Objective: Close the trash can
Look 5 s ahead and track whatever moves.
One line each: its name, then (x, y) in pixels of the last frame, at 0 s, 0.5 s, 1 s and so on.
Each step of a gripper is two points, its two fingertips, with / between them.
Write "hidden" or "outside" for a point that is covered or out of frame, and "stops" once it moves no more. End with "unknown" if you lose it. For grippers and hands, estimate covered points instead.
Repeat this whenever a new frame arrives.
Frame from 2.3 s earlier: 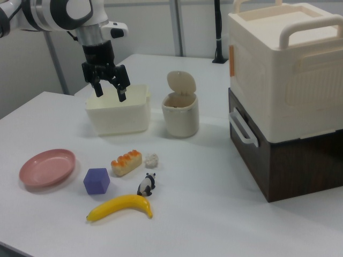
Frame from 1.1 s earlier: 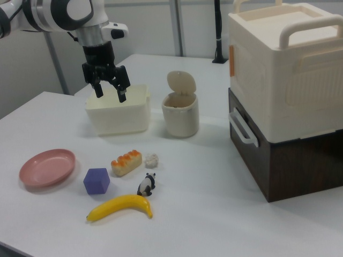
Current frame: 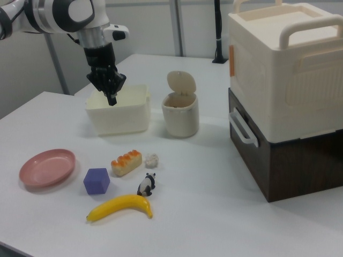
gripper: (115, 104)/(115, 104) (130, 93)/(129, 93) (148, 73)/(148, 73) (157, 54)/(157, 54) (165, 51)/(165, 51) (171, 58)/(171, 58) (174, 63)/(174, 63) (181, 68)/(181, 68) (181, 69)/(181, 69) (182, 64)/(182, 64) (182, 50)/(182, 50)

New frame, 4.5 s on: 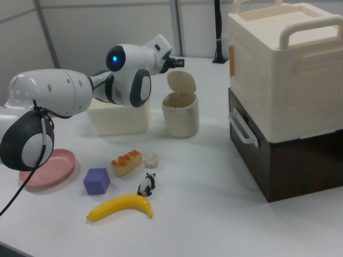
small cream trash can with hinged lid: (181, 107) (181, 107) (181, 107) (181, 107) (181, 108) (181, 110) (181, 113) stops
gripper: (182, 65)/(182, 65) (182, 50)/(181, 50) (185, 65)/(185, 65) (182, 62)/(182, 62) (182, 65)/(182, 65) (182, 78)/(182, 78) (181, 93)/(181, 93) (180, 103)/(180, 103) (177, 93)/(177, 93) (151, 91)/(151, 91) (121, 107)/(121, 107)

